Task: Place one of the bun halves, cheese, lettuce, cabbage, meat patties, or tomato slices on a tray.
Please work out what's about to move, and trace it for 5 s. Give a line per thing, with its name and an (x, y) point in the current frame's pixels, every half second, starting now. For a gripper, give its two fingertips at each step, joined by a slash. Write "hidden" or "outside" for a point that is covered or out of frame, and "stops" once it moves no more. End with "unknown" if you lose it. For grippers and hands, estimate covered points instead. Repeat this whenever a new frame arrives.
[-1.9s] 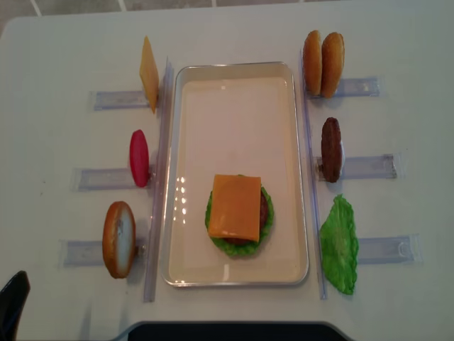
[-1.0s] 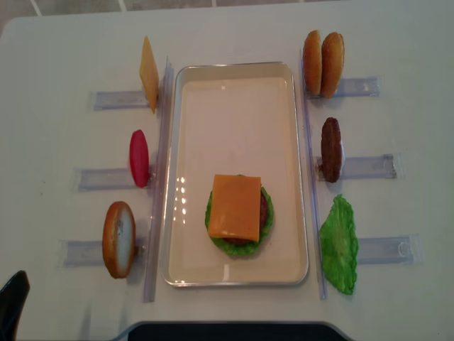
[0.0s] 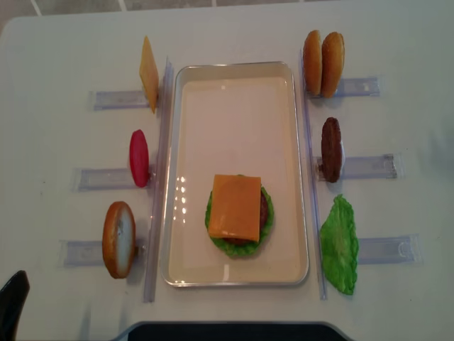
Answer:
right gripper: outside (434, 4)/(452, 1) (382, 22)/(409, 14) (331, 40)/(366, 27) (289, 48)/(330, 33) (294, 51)/(335, 41) (286, 42)/(327, 34) (288, 46)/(328, 38) (290, 50)/(329, 42) (292, 54)/(330, 46) (292, 56)/(329, 48)

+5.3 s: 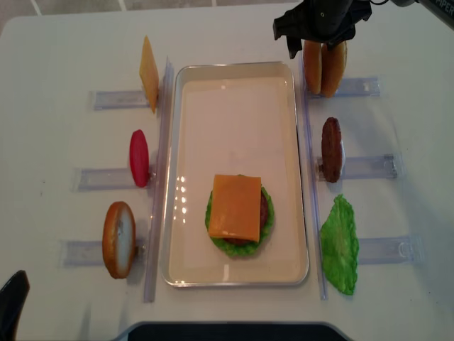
sesame top bun half: (313, 63) (313, 63) (313, 63) (313, 63) (313, 63) (314, 63) (317, 53) (335, 26) (350, 14) (357, 6) (360, 5)
right gripper: (292, 57)/(329, 49) (292, 58)/(329, 50) (292, 59)/(329, 52) (297, 59)/(327, 52) (304, 58)/(324, 52) (309, 57)/(322, 52) (312, 47)/(325, 41) (330, 16)/(343, 11) (343, 3)/(357, 0) outside outside

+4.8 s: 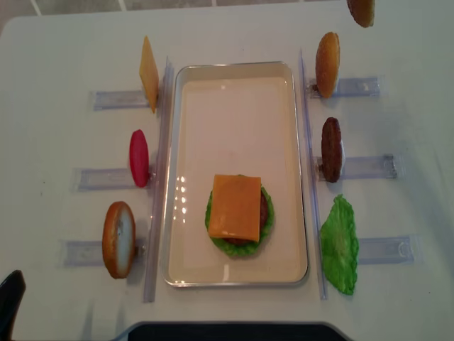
sesame top bun half: (360, 1) (360, 8) (383, 70) (421, 122) (438, 158) (401, 180) (350, 185) (299, 186) (258, 189) (240, 192) (236, 193)
right gripper: outside outside (379, 61)/(397, 59) (404, 119)/(424, 119) (425, 164)/(443, 165) (398, 178)/(415, 183) (350, 177)/(367, 184) (300, 174)/(316, 182) (259, 173)/(274, 182) (242, 176)/(256, 184) (238, 178)/(252, 186)

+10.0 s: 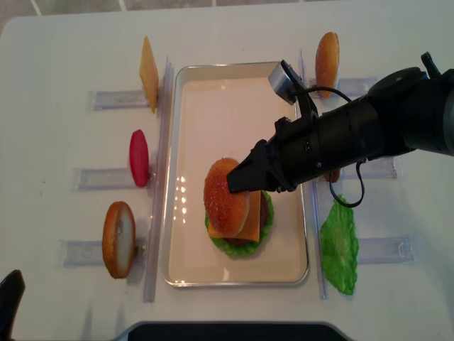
sesame top bun half: (227, 198) (228, 199) (229, 199) (229, 201) (230, 204) (234, 205) (237, 206) stops
right gripper: (228, 184)/(242, 191) (229, 185)/(242, 192) (230, 187)/(243, 194) (231, 189)/(244, 196) (233, 194)/(246, 200) (236, 200)/(252, 204) (236, 205)/(262, 206) (247, 185)/(277, 193) (278, 162)/(310, 177) (325, 104)/(354, 121) (372, 35)/(397, 54)

